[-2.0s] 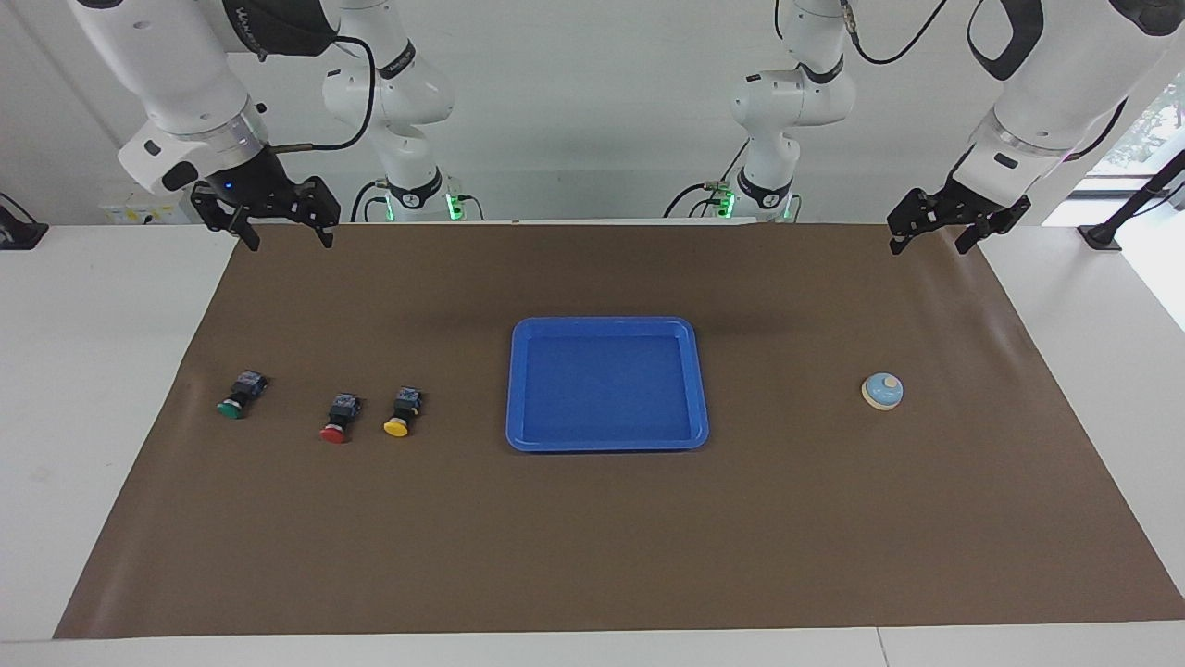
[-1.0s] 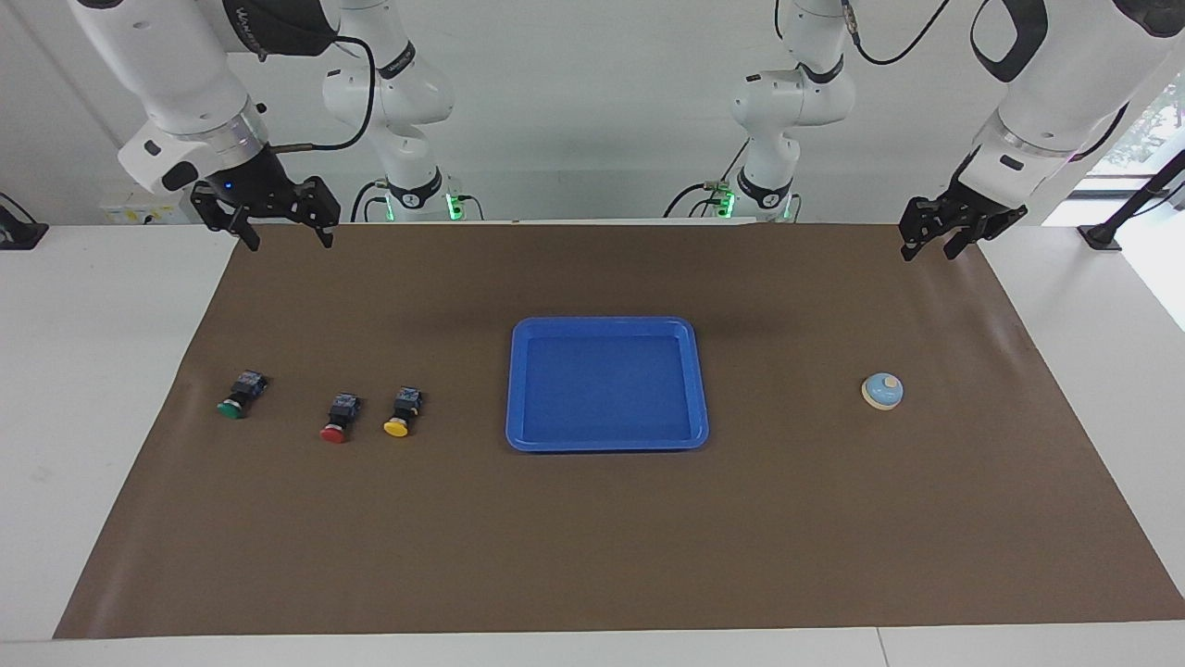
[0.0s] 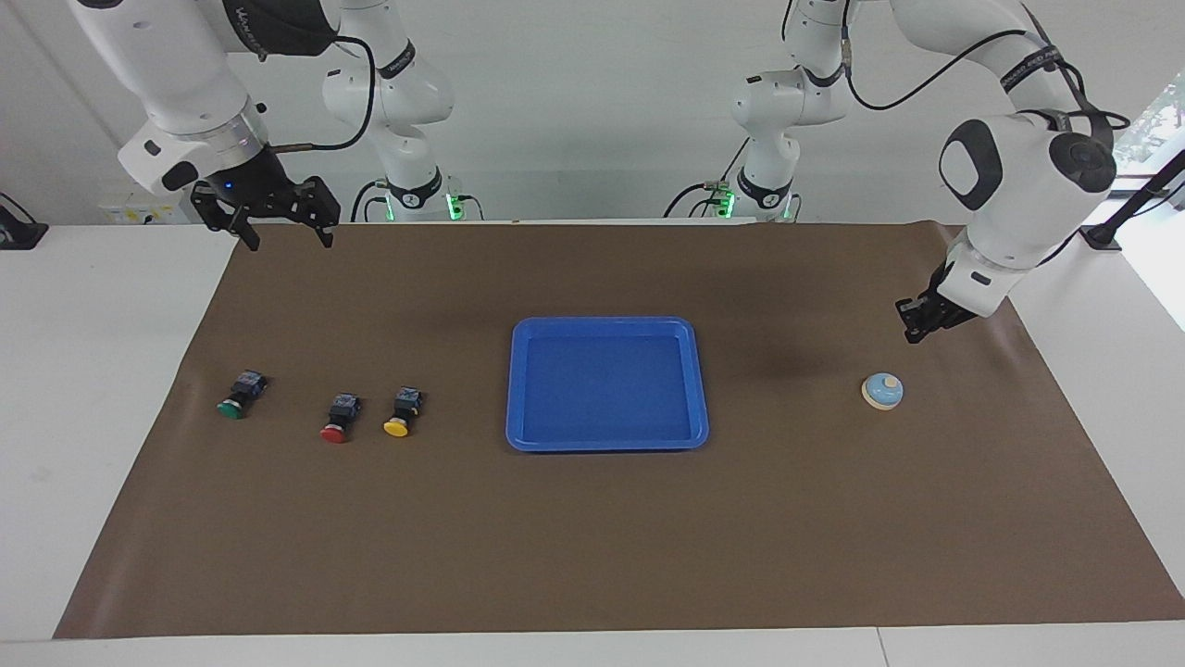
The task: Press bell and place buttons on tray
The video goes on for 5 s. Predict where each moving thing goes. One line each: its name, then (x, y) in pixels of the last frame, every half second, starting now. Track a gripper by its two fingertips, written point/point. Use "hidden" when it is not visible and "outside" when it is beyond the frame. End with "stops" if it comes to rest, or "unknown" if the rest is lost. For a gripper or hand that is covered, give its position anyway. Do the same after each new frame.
robot's left gripper: (915, 335)/(915, 335) (911, 367)/(912, 367) (899, 382)/(899, 382) (897, 385)/(897, 385) (921, 340)/(943, 337) (924, 264)/(981, 259) (914, 242)/(973, 237) (913, 243)/(971, 238) (912, 243)/(971, 238) stops
robot's right gripper: (258, 244)/(326, 241) (258, 244)/(326, 241) (258, 244)/(326, 241) (258, 244)/(326, 241) (256, 244)/(324, 241) (255, 243)/(323, 240) (272, 256)/(339, 253) (358, 334)/(416, 334) (374, 392)/(426, 394) (383, 407)/(425, 409) (392, 409)/(414, 410)

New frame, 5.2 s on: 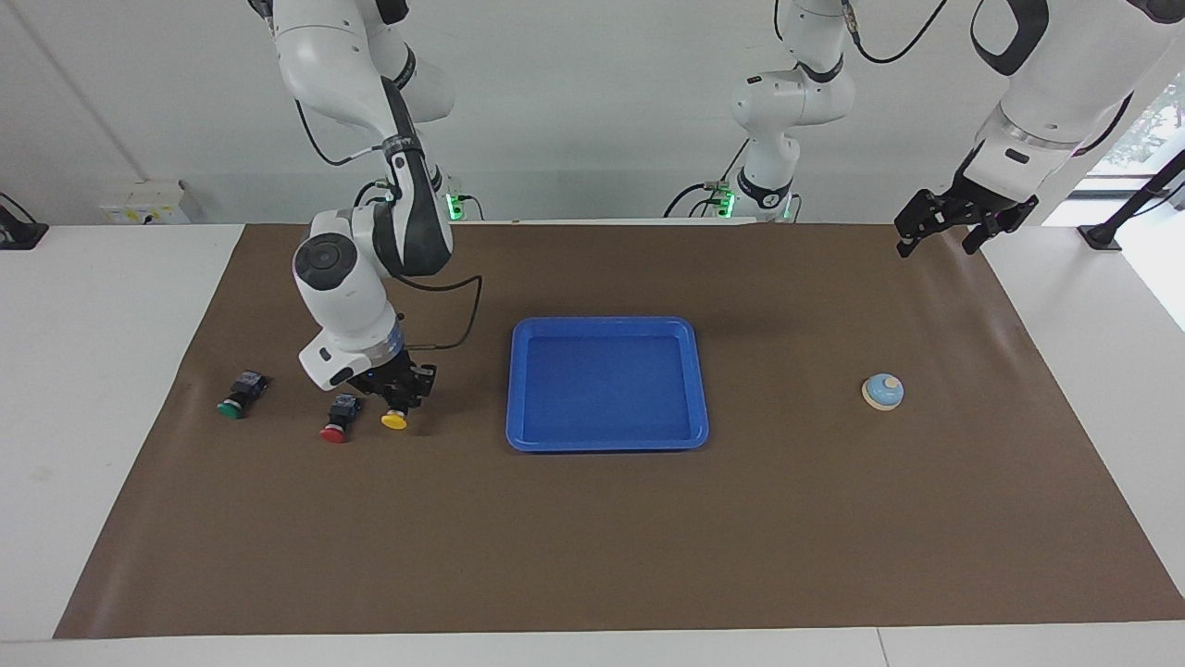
yellow push button: (400, 404) (522, 357) (550, 379) stops
red push button: (339, 417) (339, 417) (339, 417) (339, 417) (339, 417) (339, 417) (339, 417) (344, 416) (373, 405) (465, 375) (570, 363)
robot's right gripper: (396, 399)/(420, 400) (519, 351)/(543, 350) (542, 382)/(564, 381) (536, 382)/(567, 382) (472, 367)/(524, 375) (334, 374)/(387, 383) (319, 399)/(368, 407) (336, 419)/(359, 422) (344, 408)/(366, 411) (475, 364)/(498, 367) (590, 367)/(612, 370)

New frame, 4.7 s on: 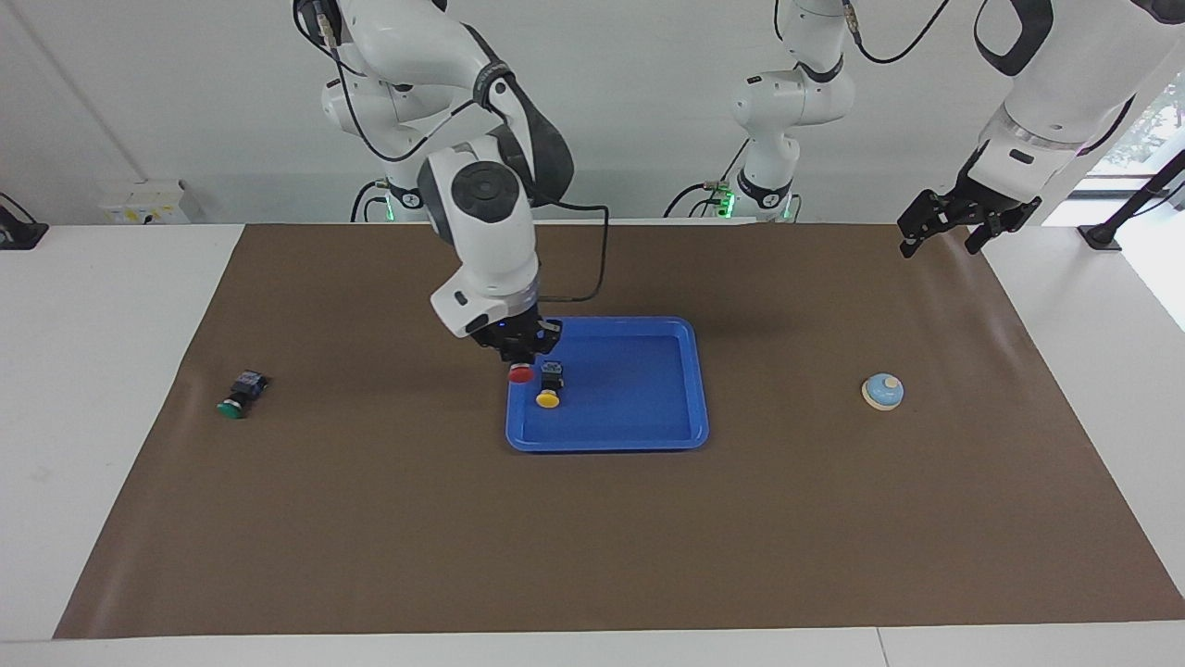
red push button: (522, 358) (606, 367) (615, 363) stops
green push button: (241, 395) (241, 395) (241, 395) (241, 395) (241, 395) (241, 395) (241, 395) (238, 392) (288, 377) (481, 346) (572, 341)
robot's right gripper: (540, 354)/(563, 357) (594, 377)/(615, 379) (599, 361)/(627, 365) (499, 344)/(551, 359) (282, 348)/(335, 363) (215, 364)/(263, 377) (219, 378)/(260, 392) (236, 384)/(255, 389) (282, 367)/(305, 371) (471, 337)/(495, 342) (608, 348)/(631, 353)

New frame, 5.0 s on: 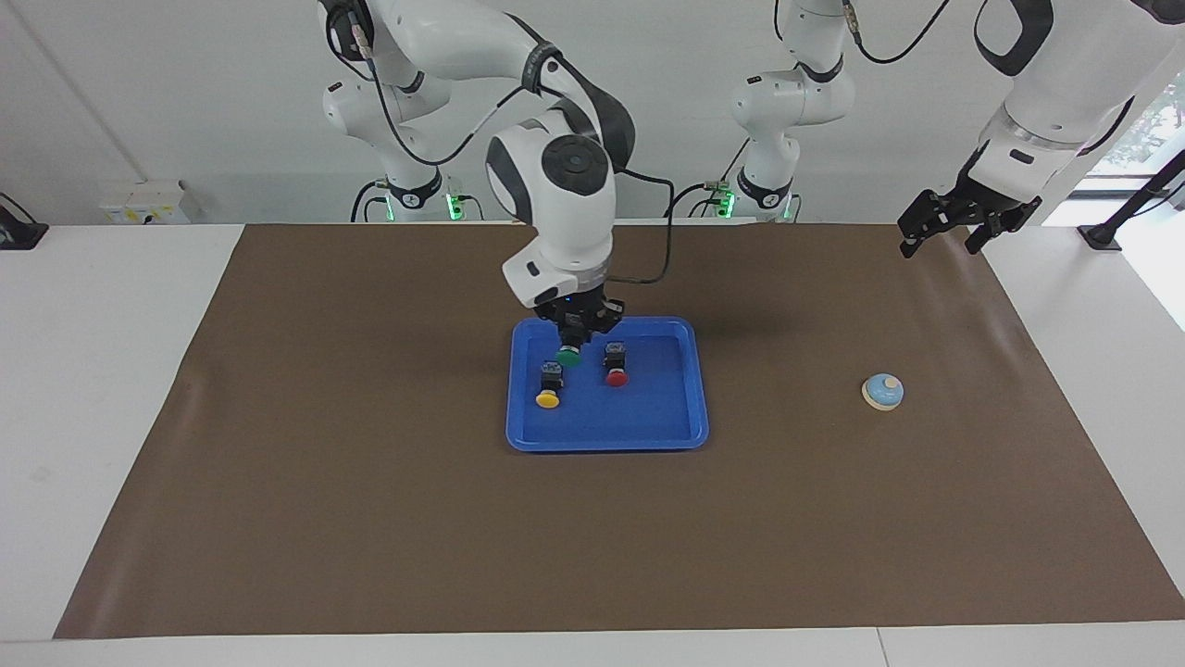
green push button: (572, 341) (648, 363) (667, 370) stops
robot's left gripper: (910, 251)/(970, 246) (910, 251)/(970, 246) (910, 251)/(970, 246) (910, 251)/(970, 246) (910, 251)/(970, 246) (910, 251)/(970, 246) (911, 253)/(972, 248) (933, 272)/(949, 271) (931, 332)/(932, 332) (909, 372)/(910, 372) (894, 381)/(895, 381)
robot's right gripper: (608, 348)/(631, 353) (651, 366)/(673, 368) (655, 365)/(678, 366) (602, 352)/(654, 361) (446, 357)/(505, 369) (321, 336)/(386, 336) (265, 246)/(331, 244) stops

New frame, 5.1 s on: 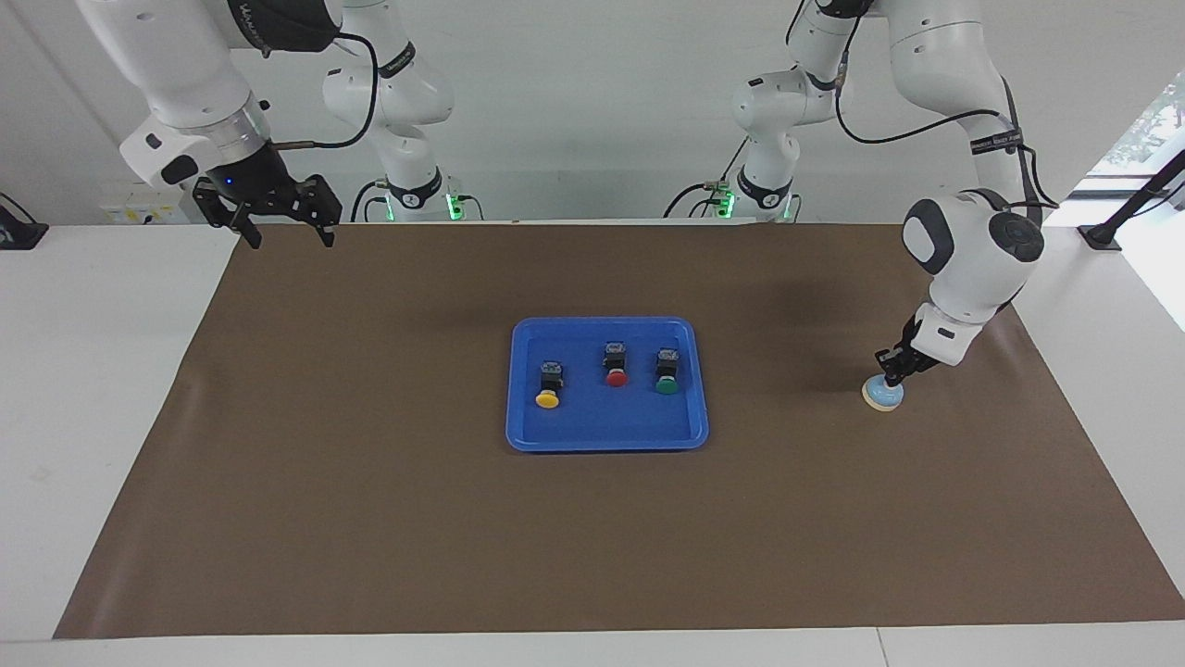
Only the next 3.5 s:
robot's left gripper: (894, 381)/(894, 381) (910, 359)/(935, 355) (910, 275)/(965, 268) (903, 237)/(959, 231) (892, 230)/(950, 225) (887, 238)/(945, 234) stops

